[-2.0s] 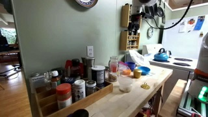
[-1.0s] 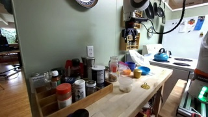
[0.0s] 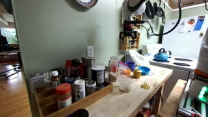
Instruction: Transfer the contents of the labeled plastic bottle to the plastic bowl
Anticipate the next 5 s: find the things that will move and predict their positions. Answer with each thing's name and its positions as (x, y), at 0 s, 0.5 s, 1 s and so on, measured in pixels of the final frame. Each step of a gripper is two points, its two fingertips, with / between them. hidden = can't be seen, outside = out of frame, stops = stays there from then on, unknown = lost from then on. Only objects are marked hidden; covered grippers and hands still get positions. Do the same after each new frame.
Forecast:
gripper: (133, 43)/(124, 44) (131, 49)/(120, 50) (130, 50)/(120, 50) (126, 57)/(115, 57) (121, 59)/(111, 57) (122, 59)/(112, 57) (124, 57)/(114, 55) (125, 58)/(115, 57) (122, 63)/(111, 61) (122, 66)/(111, 64) (121, 68)/(110, 66)

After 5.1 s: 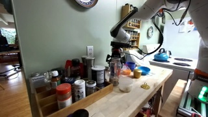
clear labeled plastic bottle: (115, 72) (115, 72) (115, 72) (115, 72) (116, 72) (116, 72) (116, 72) (116, 72) (116, 69) (117, 63) (122, 56)
gripper: (122, 68)/(110, 67) (122, 67)/(110, 66) (122, 63)/(110, 62) (123, 64)/(111, 64) (123, 65)/(111, 65) (123, 67)/(111, 67) (123, 68)/(111, 68) (123, 69)/(112, 69) (122, 67)/(111, 68) (121, 59)/(111, 61) (127, 53)/(117, 56)

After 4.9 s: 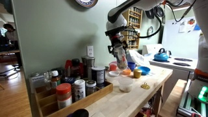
clear labeled plastic bottle: (121, 57) (127, 54) (128, 54) (131, 56) (132, 59) (132, 62) (131, 64) (131, 65) stops
gripper: (126, 54)/(115, 57) (132, 51)/(122, 56) (133, 50)/(123, 56) (135, 53)/(126, 60) (136, 57)/(127, 63) (137, 60)/(128, 67) (137, 62)/(128, 68) (137, 63)/(128, 69) (136, 64)/(127, 70) (136, 63)/(127, 69) (135, 63)/(126, 68)

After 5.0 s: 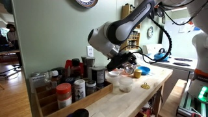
clear labeled plastic bottle: (130, 65) (130, 65) (130, 64) (130, 64) (130, 64) (130, 63) (130, 63) (130, 63) (127, 63) (123, 64) (122, 64)
gripper: (135, 63)/(126, 68) (135, 63)/(126, 68) (135, 62)/(126, 67) (135, 62)/(126, 67) (135, 62)/(126, 66) (134, 61)/(125, 66) (134, 61)/(125, 66) (134, 61)/(125, 66) (131, 62)/(123, 67) (128, 62)/(119, 67) (128, 62)/(119, 67)

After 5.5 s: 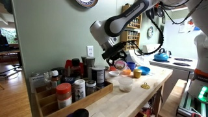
clear labeled plastic bottle: (120, 64) (118, 64) (117, 66) (115, 67) (114, 68) (113, 69) stops
gripper: (125, 62)/(117, 68) (123, 62)/(113, 66) (123, 64)/(114, 67) (121, 66)/(111, 67) (120, 67)/(109, 67) (119, 68)/(108, 68) (118, 69)/(107, 69) (119, 68)/(107, 68) (119, 66)/(107, 66) (118, 63)/(107, 63) (119, 58)/(107, 59)

